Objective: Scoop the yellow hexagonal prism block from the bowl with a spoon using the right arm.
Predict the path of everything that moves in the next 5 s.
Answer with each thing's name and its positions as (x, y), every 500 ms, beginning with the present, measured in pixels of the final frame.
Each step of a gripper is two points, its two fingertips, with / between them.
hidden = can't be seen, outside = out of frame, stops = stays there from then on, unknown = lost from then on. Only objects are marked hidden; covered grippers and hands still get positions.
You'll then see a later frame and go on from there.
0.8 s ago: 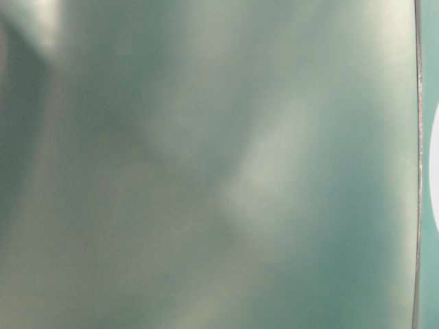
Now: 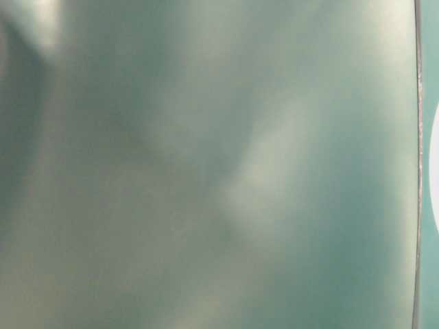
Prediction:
red plastic spoon: hidden hidden hidden hidden hidden hidden hidden hidden (357, 40) (383, 58) (410, 78)

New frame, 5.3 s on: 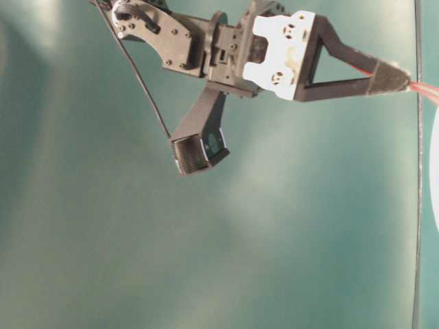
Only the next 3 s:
red plastic spoon: (428, 91) (435, 90) (437, 104) (438, 119) hidden hidden (376, 182)
black robot gripper: (409, 84)/(409, 77) (432, 87)/(432, 80) (438, 103)/(438, 96) (438, 130)/(438, 123) (438, 156)/(435, 149) (410, 157)/(410, 149) (362, 149)/(368, 139)

